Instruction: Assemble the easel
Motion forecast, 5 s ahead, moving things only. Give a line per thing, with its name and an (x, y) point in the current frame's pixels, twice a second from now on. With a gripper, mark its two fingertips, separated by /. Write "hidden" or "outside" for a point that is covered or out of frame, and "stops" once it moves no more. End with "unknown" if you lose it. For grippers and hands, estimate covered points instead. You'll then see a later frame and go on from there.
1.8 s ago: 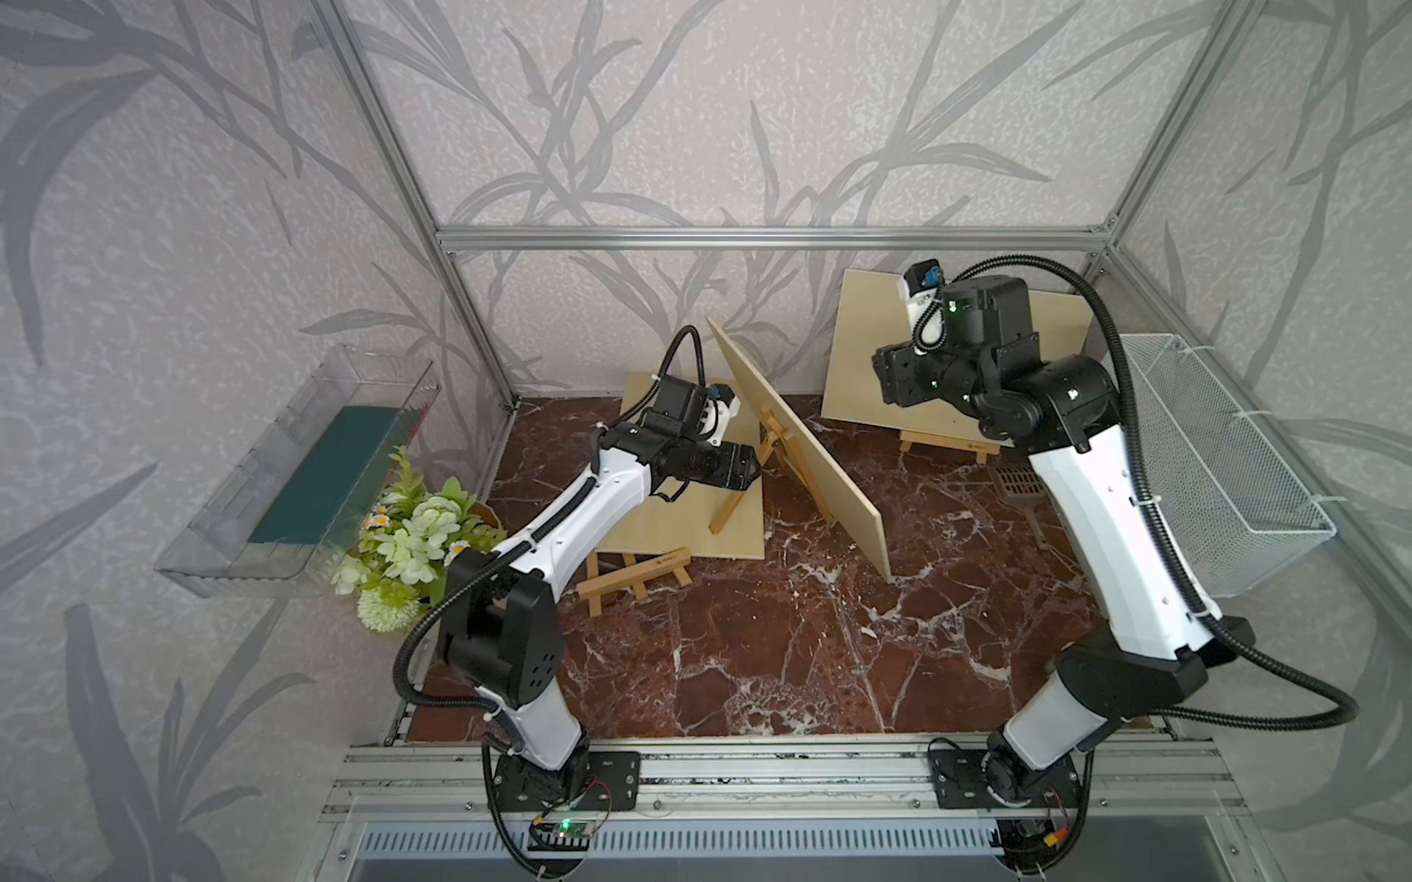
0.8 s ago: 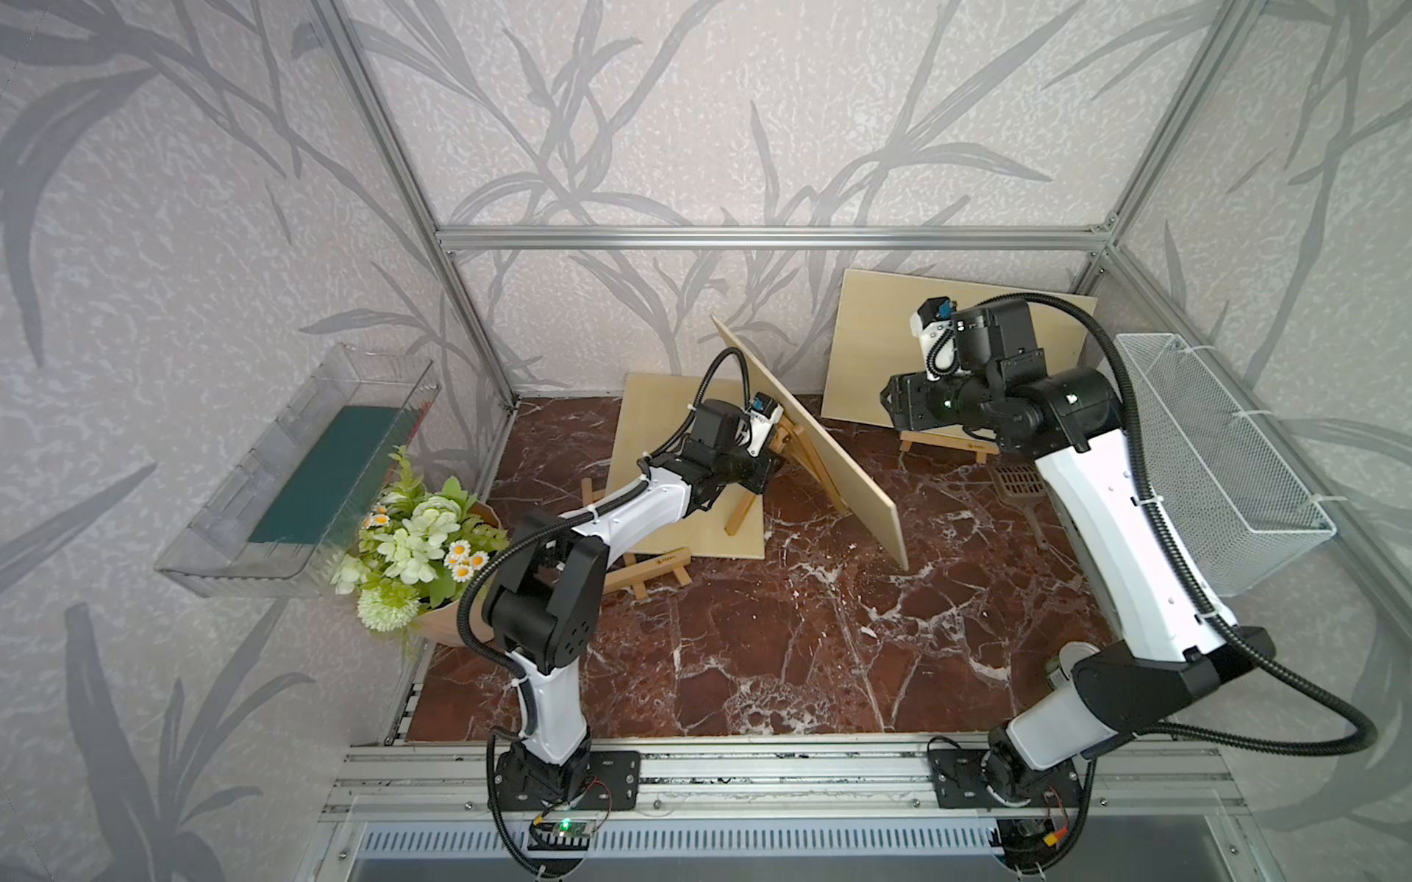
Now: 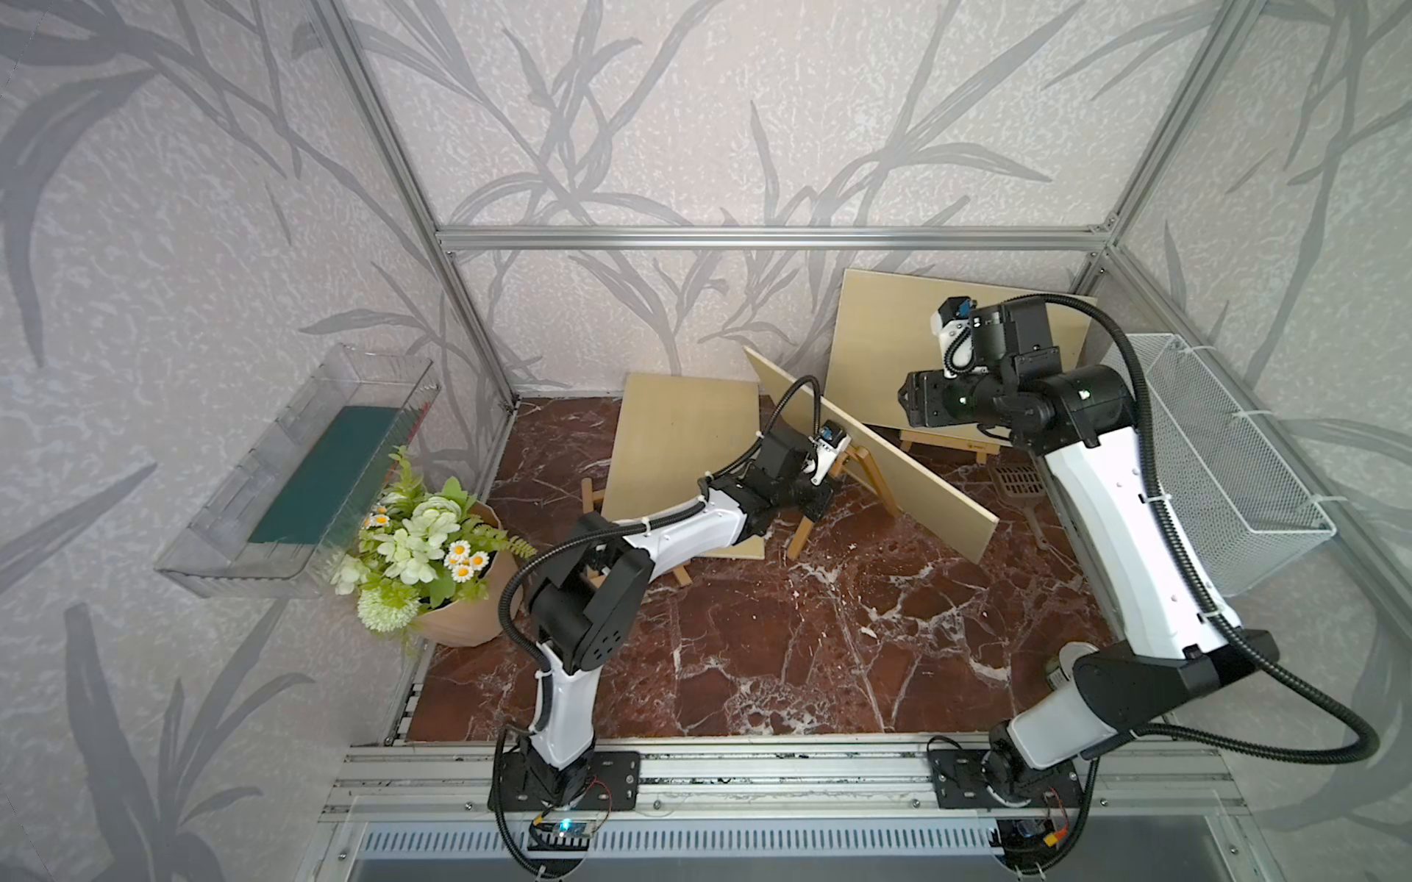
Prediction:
plywood board: (874, 452) (916, 466) (922, 467) (922, 467) (922, 467) (936, 456) (953, 456) (971, 458) stops
small wooden easel: (847, 483) (884, 491) (889, 492) (889, 492) (889, 492) (899, 494) (912, 496) (926, 498) stops
robot's left gripper: (833, 480)/(840, 485) (870, 502)/(897, 523) (828, 481)/(870, 514) (621, 476)/(677, 460) (616, 480)/(671, 462) (629, 480)/(683, 463) (622, 489)/(677, 472) (587, 506)/(638, 482) (599, 466)/(644, 447) (608, 465)/(651, 453) (623, 479)/(659, 468)
robot's right gripper: (902, 395)/(942, 392) (930, 393)/(974, 391) (895, 395)/(939, 379) (746, 554)/(773, 530) (779, 557)/(808, 538) (808, 555)/(839, 542) (848, 554)/(882, 547) (816, 555)/(851, 543) (754, 552)/(784, 537) (764, 566)/(793, 551) (756, 549)/(785, 537)

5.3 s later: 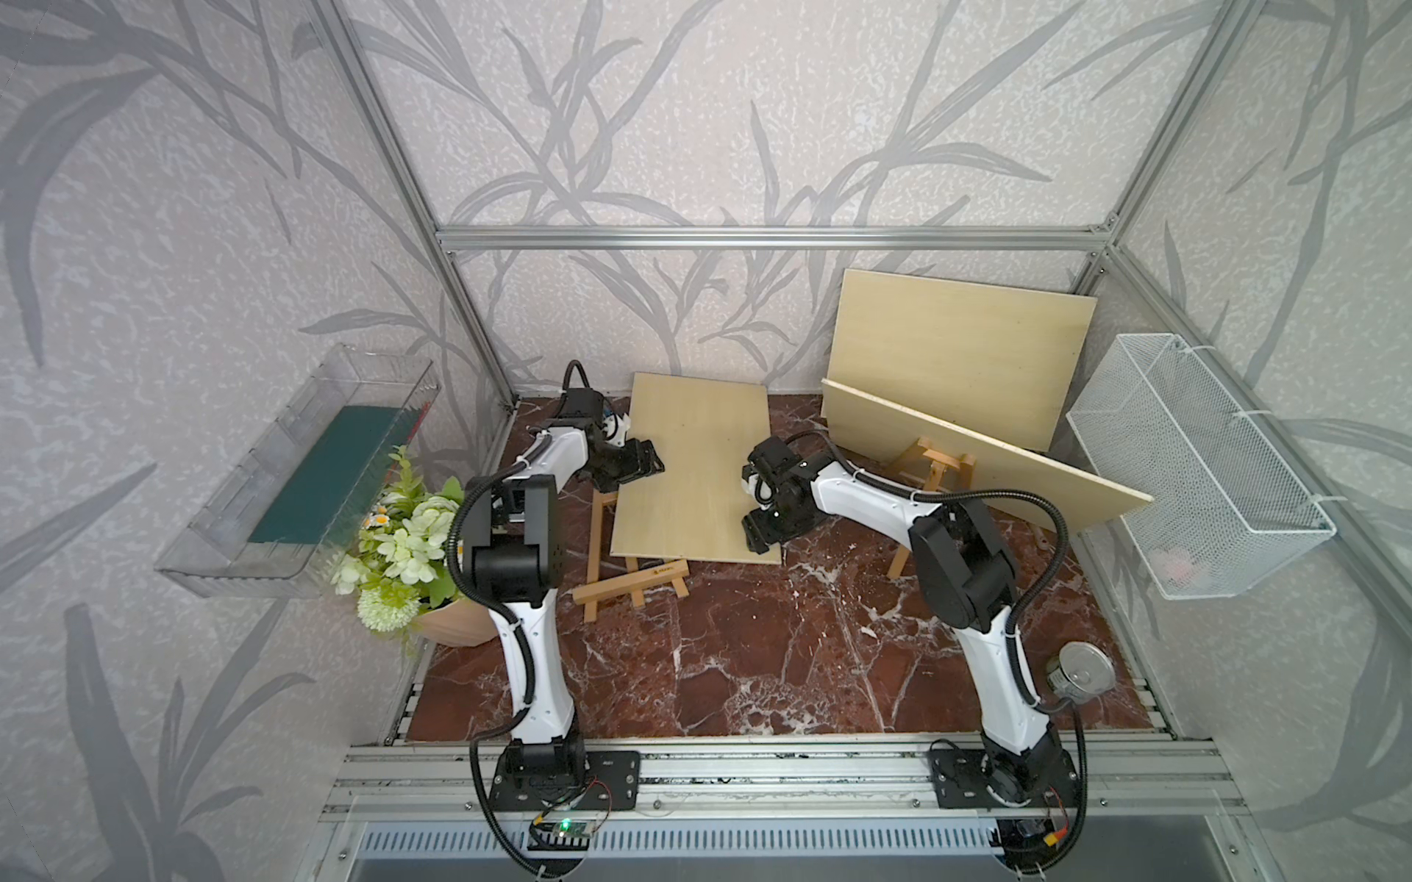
plywood board: (697, 465) (707, 452) (717, 439) (706, 446) (629, 428) (543, 414) (532, 421) (539, 409) (531, 399) (521, 412) (524, 417)
small wooden easel: (629, 549) (629, 549) (629, 549) (629, 549) (629, 549) (629, 549) (640, 551) (667, 547) (730, 487) (699, 480) (686, 498)
robot's left gripper: (634, 480)/(665, 468) (654, 453)/(675, 445) (677, 447)/(681, 444) (676, 464)/(678, 463) (606, 460)/(609, 459) (522, 479)/(526, 478) (535, 482)/(539, 480) (535, 468)/(538, 467) (521, 459)/(524, 457) (532, 470)/(536, 469) (523, 479)/(527, 478)
robot's right gripper: (750, 549)/(779, 536) (753, 542)/(782, 530) (758, 539)/(786, 526) (752, 536)/(781, 520) (753, 520)/(782, 504) (654, 561)/(679, 541) (659, 554)/(682, 536) (690, 535)/(697, 530) (772, 477)/(780, 476) (723, 471)/(731, 468) (713, 486)/(721, 482)

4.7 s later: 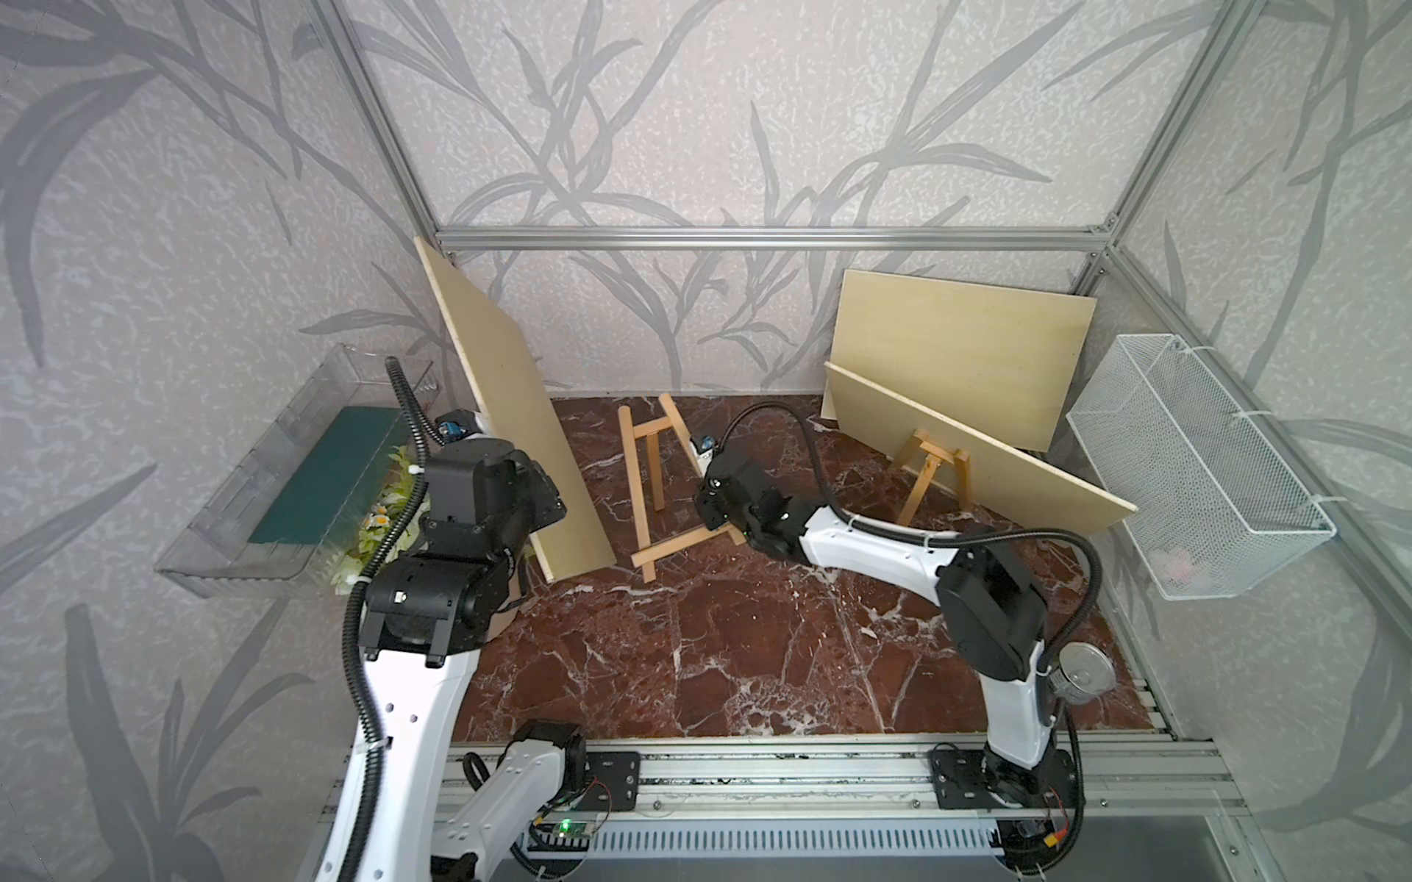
plywood board: (516, 419) (527, 417) (553, 384) (567, 366) (589, 431) (620, 461) (647, 454) (678, 471) (689, 496) (697, 506) (702, 503)
small wooden easel: (673, 487) (693, 503) (704, 512) stops
robot's left gripper: (523, 477)/(527, 475) (528, 478)/(532, 477) (538, 460)/(542, 459) (525, 451)/(530, 452) (529, 510)/(534, 512) (571, 529)/(574, 531) (598, 504)/(601, 507) (619, 510)/(621, 512) (624, 519)/(626, 522) (634, 520)/(635, 524) (644, 512)/(645, 516)
robot's right gripper: (703, 478)/(712, 473) (722, 497)/(731, 492) (724, 527)/(747, 507) (754, 458)/(785, 440) (850, 407)/(883, 403) (856, 404)/(890, 401) (860, 406)/(893, 404) (857, 409)/(889, 408) stops

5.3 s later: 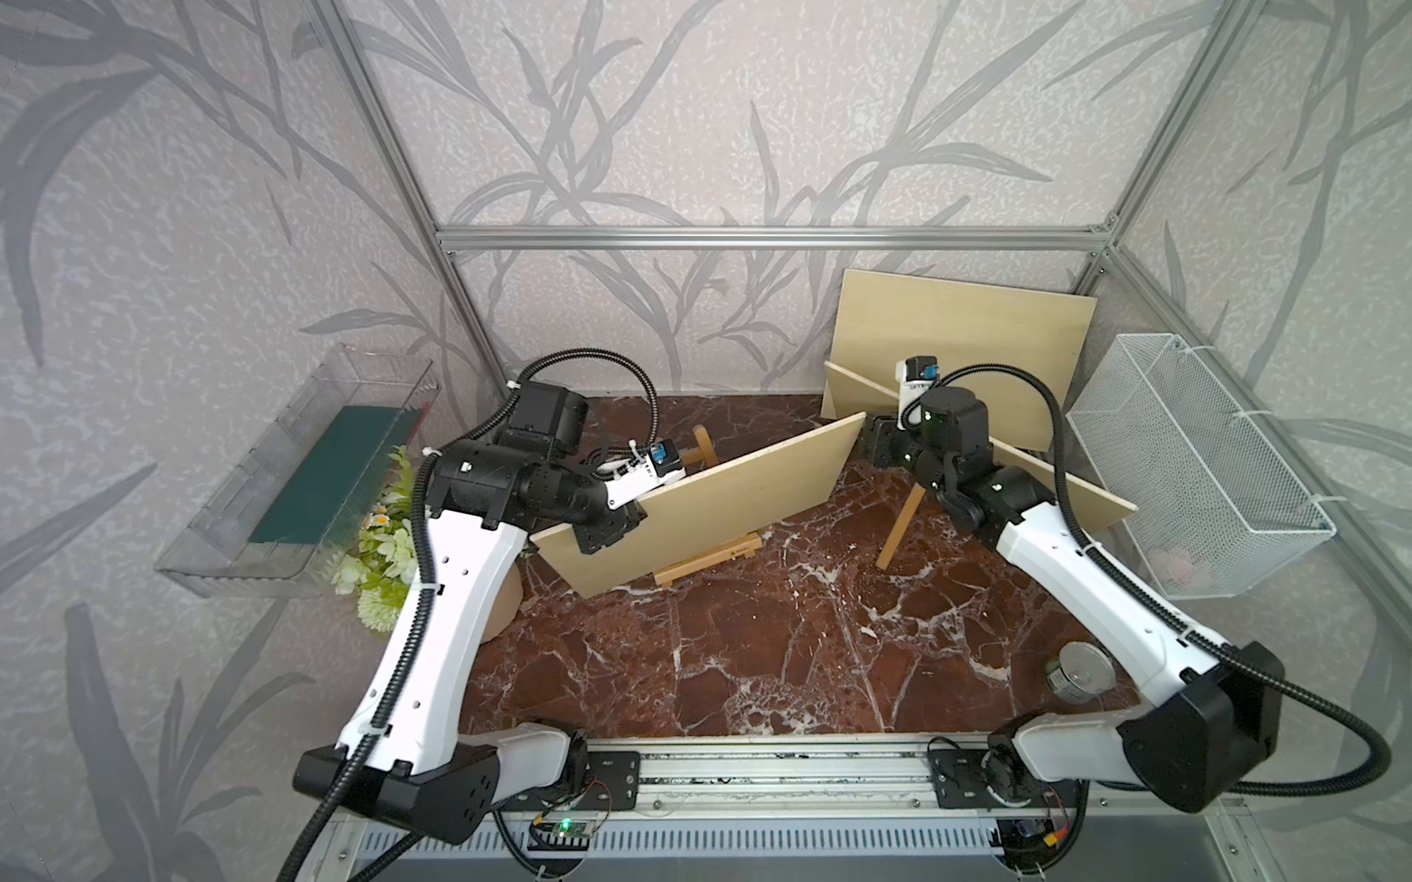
plywood board: (704, 503) (700, 495) (694, 487) (687, 477) (673, 461) (664, 452) (664, 452) (662, 448) (652, 427) (635, 400) (635, 404)
small wooden easel: (702, 512) (697, 504) (695, 500) (695, 498) (690, 490) (684, 483) (684, 483) (682, 479) (669, 457) (651, 431) (651, 434)
robot's left gripper: (645, 511)/(646, 514) (651, 483)/(655, 493) (652, 462)/(659, 480) (636, 419)/(660, 461) (620, 374)/(659, 428) (633, 404)/(687, 445) (724, 529)/(772, 551) (733, 559)/(770, 576) (690, 539)/(729, 548) (665, 504)/(704, 504) (686, 488)/(731, 491)
robot's right gripper: (855, 418)/(886, 417) (854, 413)/(884, 413) (842, 411)/(871, 410) (817, 410)/(843, 405) (807, 422)/(832, 413) (797, 456)/(823, 445) (804, 463)/(831, 454) (810, 464)/(839, 456) (811, 464)/(839, 456) (807, 478)/(835, 470) (872, 535)/(901, 535)

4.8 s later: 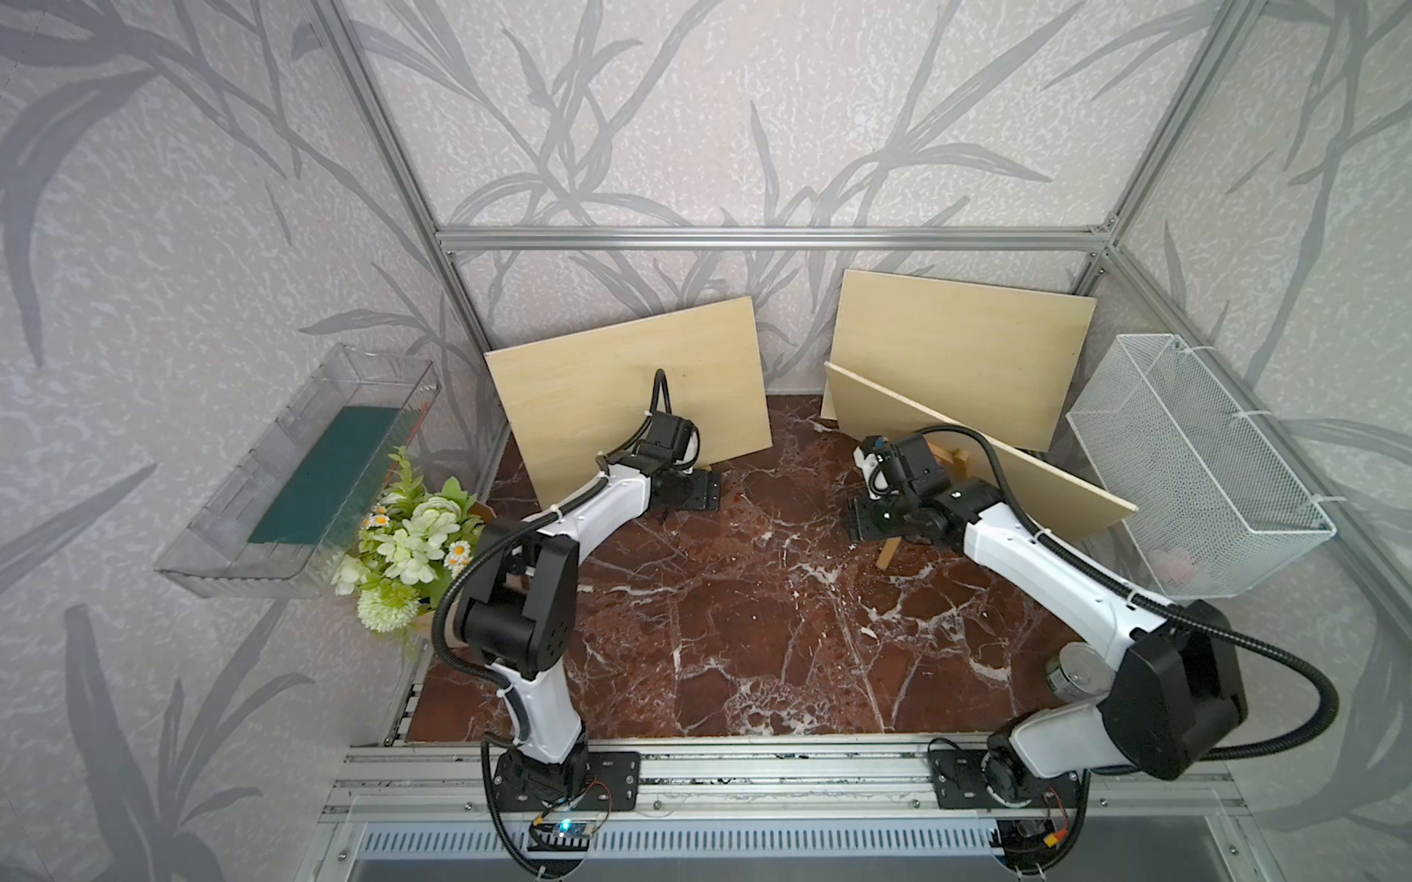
plywood board: (973, 456) (978, 456) (986, 456) (988, 456) (980, 453) (930, 435) (872, 424) (852, 430) stops
small wooden easel: (927, 487) (931, 488) (938, 490) (938, 490) (931, 486) (889, 468) (837, 455) (821, 452) stops
robot's left gripper: (675, 494)/(718, 495) (689, 498)/(736, 501) (686, 496)/(735, 499) (688, 494)/(736, 497) (687, 499)/(736, 503) (685, 501)/(734, 504) (675, 501)/(724, 504) (664, 494)/(715, 493) (616, 480)/(671, 475) (534, 519)/(590, 500) (513, 525)/(568, 511)
robot's right gripper: (841, 517)/(869, 514) (886, 556)/(914, 558) (891, 573)/(920, 579) (911, 580)/(939, 593) (889, 562)/(914, 574) (839, 543)/(863, 552) (787, 527)/(811, 533) (766, 564)/(798, 556) (882, 346)/(923, 344) (908, 469)/(956, 478) (921, 513)/(971, 515)

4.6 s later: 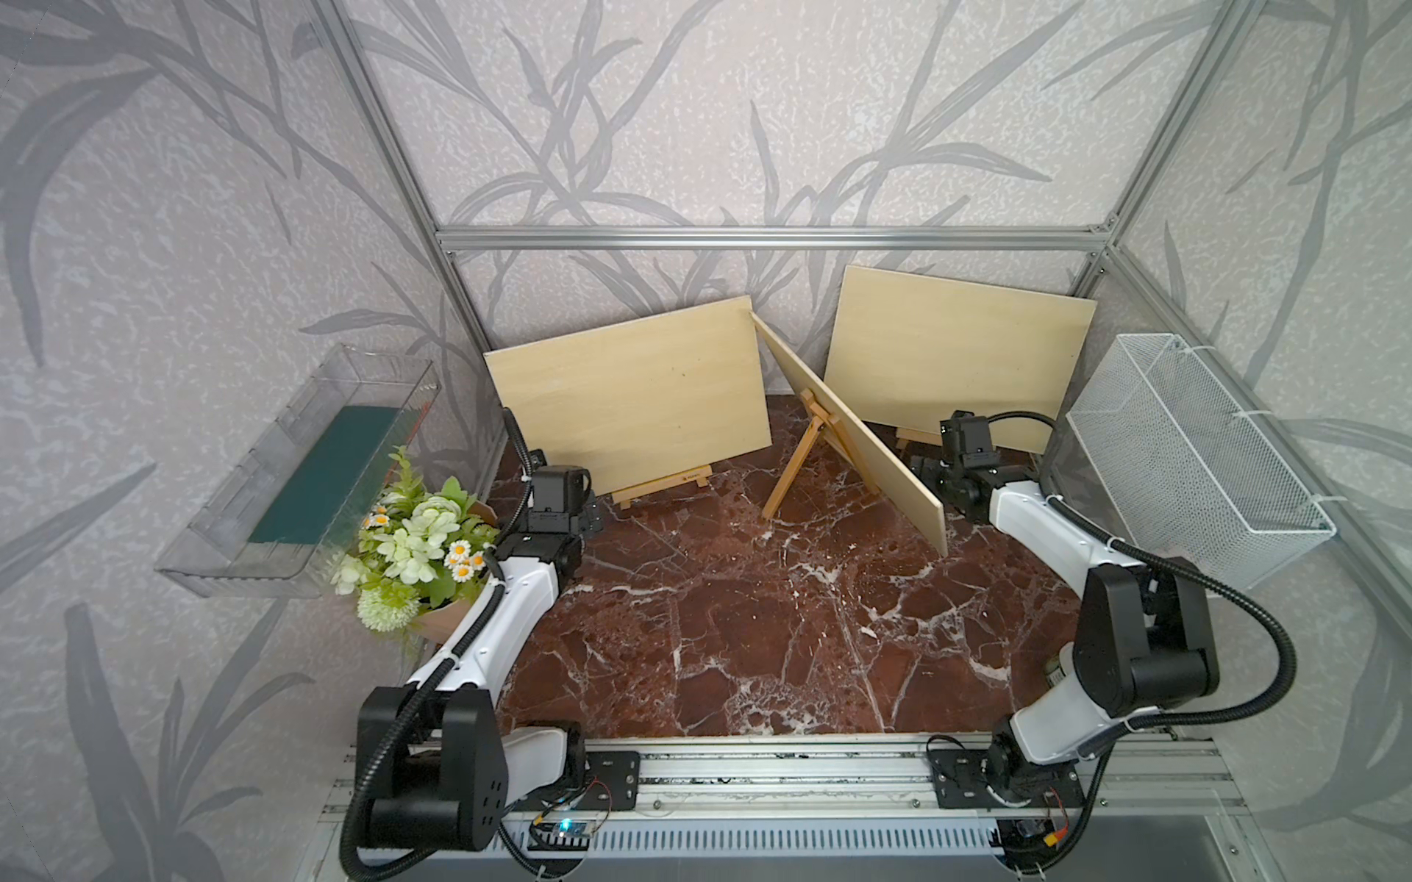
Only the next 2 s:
robot's left gripper: (520, 523)/(576, 506) (517, 523)/(571, 510) (533, 514)/(586, 502) (555, 522)/(606, 515) (553, 514)/(605, 507)
robot's right gripper: (916, 476)/(966, 484) (920, 525)/(970, 523) (914, 524)/(966, 521) stops

